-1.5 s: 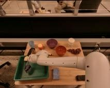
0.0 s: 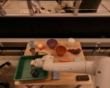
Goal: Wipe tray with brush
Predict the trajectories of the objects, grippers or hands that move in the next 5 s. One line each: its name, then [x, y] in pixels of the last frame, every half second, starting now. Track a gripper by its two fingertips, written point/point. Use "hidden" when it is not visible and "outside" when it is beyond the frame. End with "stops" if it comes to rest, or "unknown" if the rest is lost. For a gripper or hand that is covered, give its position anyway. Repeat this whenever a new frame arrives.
black-handled brush: [35, 66] [40, 66] [42, 65] [41, 63] [42, 59] [42, 59] [39, 59] [36, 59] [33, 61] [33, 61] [33, 62]
robot's right gripper: [33, 63]/[32, 63] [38, 63]/[37, 62] [40, 62]/[39, 62] [38, 60]/[37, 60] [40, 56]/[39, 56] [40, 56]/[39, 56] [37, 56]/[36, 56] [34, 56]/[33, 56] [31, 58]/[30, 58] [31, 59]/[30, 58] [32, 59]/[29, 58]

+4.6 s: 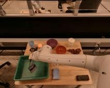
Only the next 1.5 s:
black-handled brush: [33, 62] [33, 62] [31, 66] [29, 68]
robot's right gripper: [31, 59]/[30, 59] [32, 59]/[28, 58] [32, 64]/[19, 61] [31, 62]/[17, 58]

